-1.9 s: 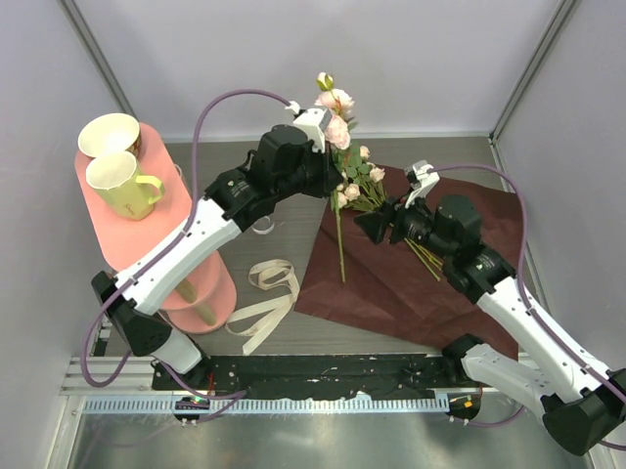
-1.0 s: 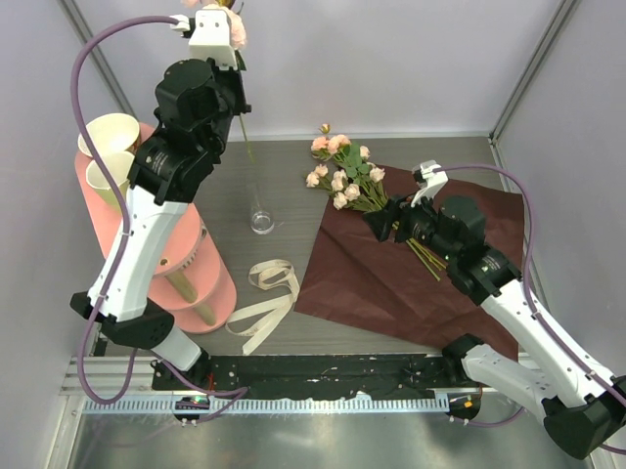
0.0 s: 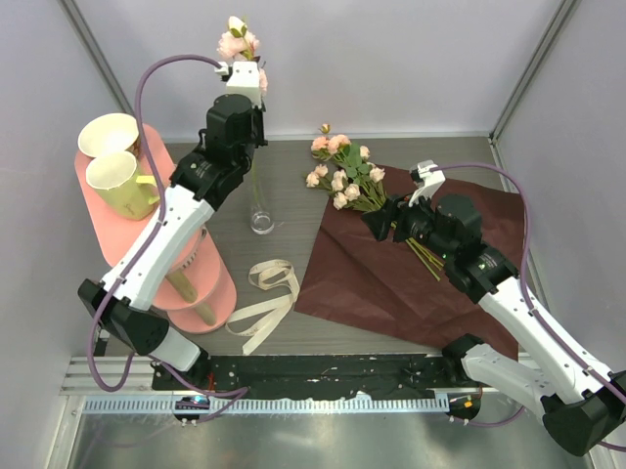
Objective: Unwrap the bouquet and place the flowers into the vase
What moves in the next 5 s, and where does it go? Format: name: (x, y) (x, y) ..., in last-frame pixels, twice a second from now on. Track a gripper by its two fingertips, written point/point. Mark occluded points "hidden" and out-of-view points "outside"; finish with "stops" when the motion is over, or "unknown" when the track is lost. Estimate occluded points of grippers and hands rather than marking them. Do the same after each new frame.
pink rose stem: (246, 98) (246, 117) (246, 122) (246, 125) stops
robot's left gripper: (251, 117)/(252, 117) (248, 134)/(249, 134) (246, 139)/(248, 139) (242, 146)/(255, 144) (229, 157)/(268, 154) (243, 165)/(282, 165) (279, 182)/(304, 194) (285, 193)/(308, 206) stops
robot's right gripper: (364, 216)/(383, 209) (363, 218)/(382, 211) (363, 219)/(382, 213) (364, 222)/(383, 216) (363, 225)/(382, 219) (367, 212)/(388, 210) (404, 215)/(408, 215) (397, 227)/(401, 226) (396, 236)/(401, 234) (399, 234)/(407, 231) (402, 233)/(407, 231)

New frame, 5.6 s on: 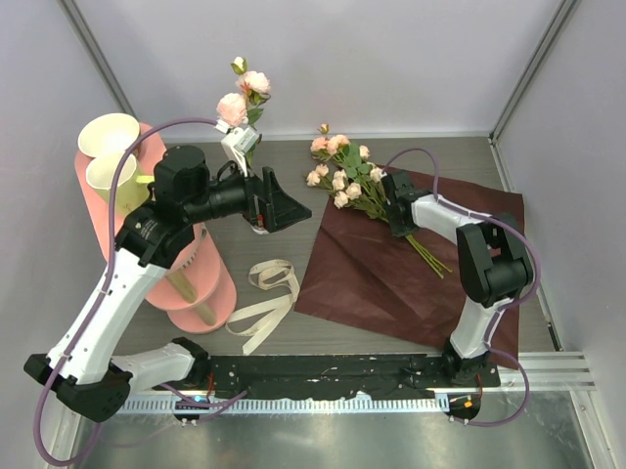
long peach rose stem: (369, 188) (373, 185) (372, 182) (372, 184) (358, 193) (357, 193) (359, 166) (364, 116) (352, 133) (351, 137) (322, 119)
robot's left gripper: (289, 198)/(311, 211) (289, 201)/(311, 213) (289, 201)/(311, 213) (309, 199)/(329, 199) (325, 209)/(345, 209) (311, 209)/(334, 213) (308, 210)/(331, 214) (323, 198)/(344, 198) (355, 180)/(368, 180) (366, 175)/(369, 174) (357, 172)/(358, 172)
robot's right gripper: (402, 235)/(406, 233) (398, 236)/(400, 236) (392, 232)/(392, 232) (389, 213)/(389, 213) (369, 243)/(377, 242) (358, 224)/(369, 222) (362, 206)/(362, 206) (370, 163)/(370, 163) (363, 200)/(363, 200) (361, 207)/(361, 207) (360, 212)/(377, 199)

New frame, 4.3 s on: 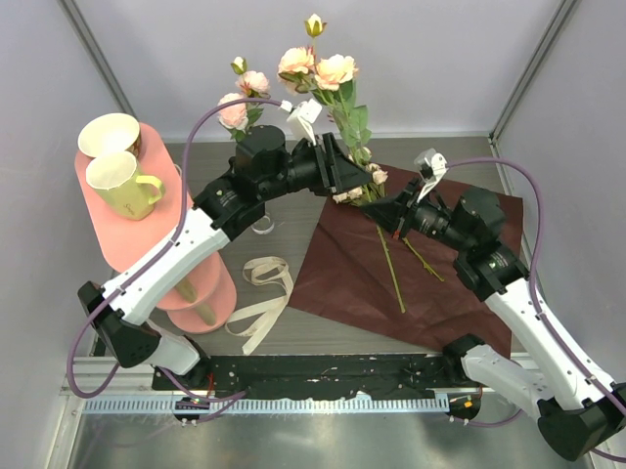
long peach rose stem: (350, 137) (352, 137) (257, 79) (191, 40) (193, 42) (195, 46) (202, 59) (212, 84) (215, 98) (214, 104) (213, 109)
robot's left gripper: (362, 177)/(372, 176) (365, 174)/(366, 174) (296, 132)/(297, 132) (203, 63)/(203, 63) (212, 80)/(212, 80) (210, 72)/(211, 72) (218, 78)/(219, 78) (229, 113)/(230, 113) (233, 128)/(233, 128) (233, 139)/(243, 138) (214, 149)/(253, 142)
robot's right gripper: (362, 206)/(362, 206) (359, 211)/(364, 205) (388, 194)/(415, 187) (386, 197)/(413, 191) (384, 197)/(411, 192) (384, 197)/(411, 192) (384, 197)/(411, 192) (383, 198)/(410, 193) (383, 201)/(410, 196) (382, 204)/(408, 199) (376, 208)/(402, 204)

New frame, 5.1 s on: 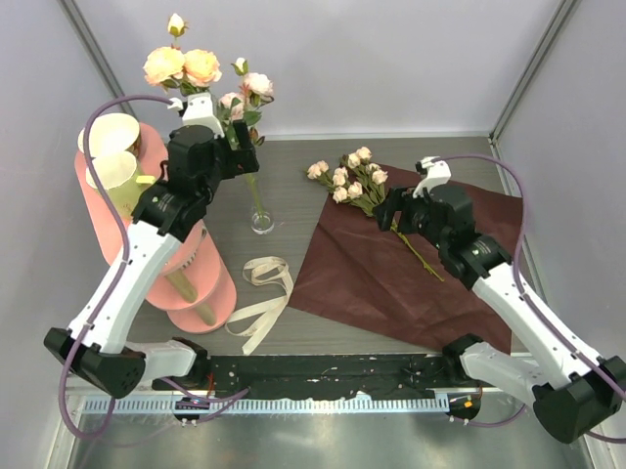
cream rose spray: (366, 208) (366, 208) (366, 208) (367, 207) (369, 198) (372, 181) (366, 168) (353, 158) (341, 153) (343, 155) (342, 158)
cream rose spray: (381, 201) (381, 201) (381, 201) (381, 201) (381, 196) (379, 187) (375, 185) (368, 187) stops
robot's left gripper: (213, 153)/(253, 147) (231, 161)/(269, 160) (267, 182)/(292, 189) (277, 193)/(299, 200) (279, 194)/(301, 200) (281, 196)/(303, 202) (285, 197)/(306, 200) (294, 191)/(311, 191) (323, 192)/(340, 192) (334, 162)/(351, 160) (347, 161)/(348, 161)
robot's right gripper: (375, 210)/(402, 207) (385, 215)/(407, 215) (403, 230)/(413, 228) (387, 225)/(393, 224) (385, 224)/(391, 222) (386, 219)/(386, 219) (389, 195)/(389, 195) (386, 196)/(387, 196) (359, 208)/(359, 208) (362, 215)/(362, 214) (359, 221)/(361, 219)

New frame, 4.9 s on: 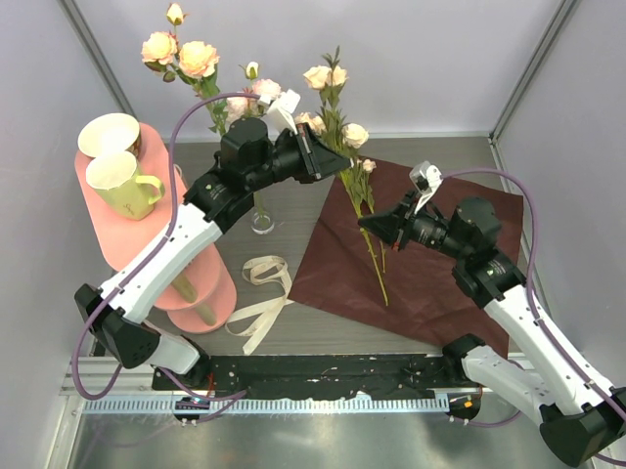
cream rose spray: (344, 158) (313, 145) (255, 98) (230, 83) (234, 91) (241, 104) (249, 121) (252, 129) (255, 134) (258, 138) (261, 139)
robot's left gripper: (347, 161)/(348, 161) (310, 153)/(310, 153) (224, 96)/(225, 96) (223, 90)/(224, 90) (231, 99)/(232, 99) (235, 107)/(236, 107) (244, 131)/(245, 131) (246, 142)/(247, 142) (248, 145)/(249, 145) (236, 145)/(258, 146) (227, 165)/(264, 165)
robot's right gripper: (360, 220)/(360, 220) (368, 213)/(387, 204) (368, 209)/(387, 202) (367, 209)/(386, 202) (367, 208)/(386, 201) (367, 208)/(386, 201) (364, 212)/(382, 206) (358, 218)/(376, 215) (355, 224)/(373, 222) (353, 228)/(372, 227) (358, 221)/(378, 220)

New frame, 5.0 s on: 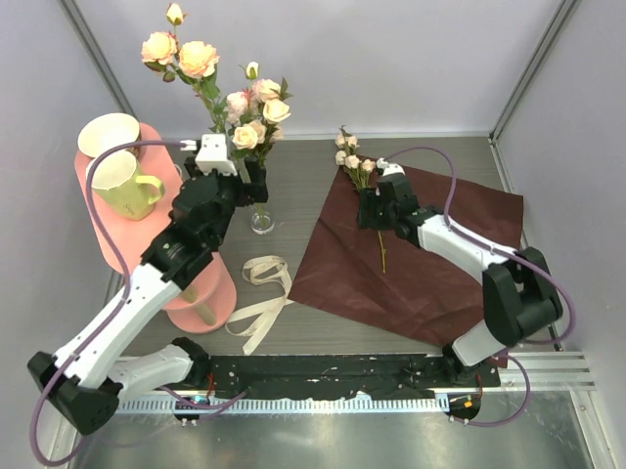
cream rose spray: (363, 189) (365, 186) (368, 172) (372, 149) (375, 126) (374, 130) (312, 109) (260, 101) (209, 93) (191, 97) (205, 112)
robot's left gripper: (227, 168)/(264, 168) (245, 190)/(275, 196) (262, 189)/(290, 196) (332, 169)/(351, 175) (371, 153)/(388, 157) (380, 146)/(382, 147) (321, 134)/(321, 134) (186, 103)/(187, 103) (187, 92)/(187, 91) (201, 95)/(201, 94) (215, 117)/(216, 116)
robot's right gripper: (359, 220)/(379, 219) (375, 222)/(385, 221) (382, 212)/(382, 212) (395, 184)/(395, 184) (388, 206)/(388, 206) (388, 212)/(388, 212) (390, 212)/(408, 200) (386, 208)/(405, 198) stops

